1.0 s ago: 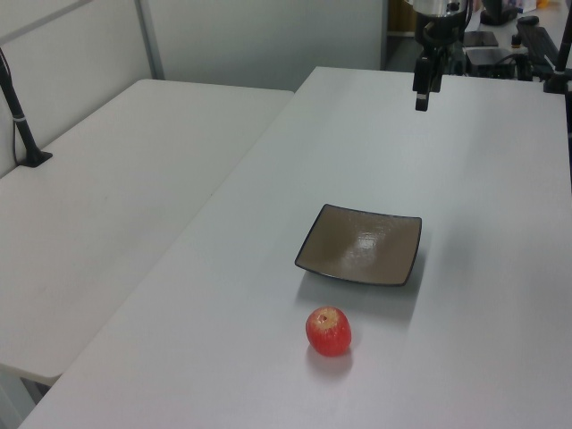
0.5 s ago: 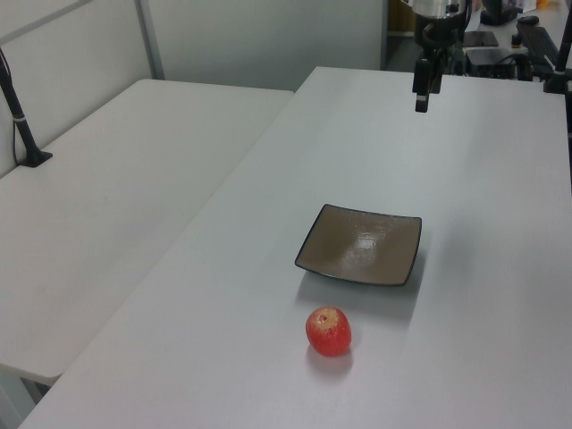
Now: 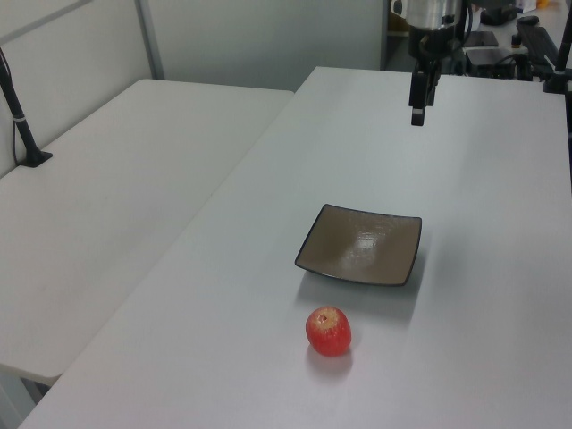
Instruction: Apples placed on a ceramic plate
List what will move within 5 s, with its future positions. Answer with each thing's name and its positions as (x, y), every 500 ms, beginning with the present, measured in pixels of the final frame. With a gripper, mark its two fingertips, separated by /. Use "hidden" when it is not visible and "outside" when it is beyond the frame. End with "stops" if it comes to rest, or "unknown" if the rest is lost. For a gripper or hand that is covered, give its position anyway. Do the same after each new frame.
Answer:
red apple: (328, 332) (328, 332) (328, 332) (328, 332) (328, 332) (328, 332) (327, 332) (320, 319) (311, 274) (326, 231) (359, 233)
gripper: (427, 107)/(417, 125) (387, 135)/(384, 156) (338, 194)/(342, 220) (319, 258)/(331, 292) (315, 289)/(329, 327) (316, 301)/(332, 339) (318, 314)/(330, 343) (314, 309)/(325, 338) (299, 248)/(306, 274) (322, 211)/(325, 235) (355, 215)/(359, 239)

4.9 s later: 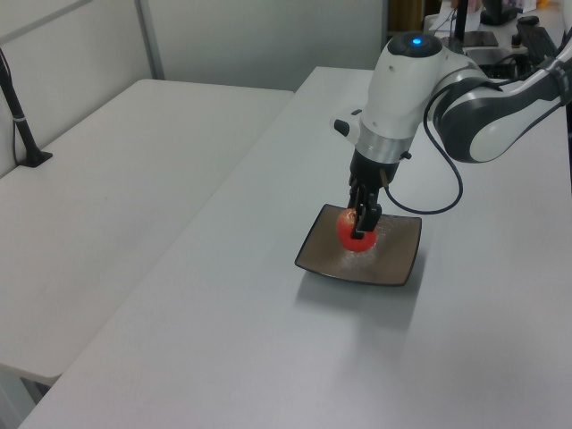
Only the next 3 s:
red apple: (357, 230) (368, 241) (376, 241) stops
gripper: (352, 213)/(356, 236) (357, 214)/(362, 245) (356, 211)/(361, 244) (366, 182)/(367, 213) (413, 120)/(405, 143) (425, 115)/(420, 135) (424, 116)/(418, 135)

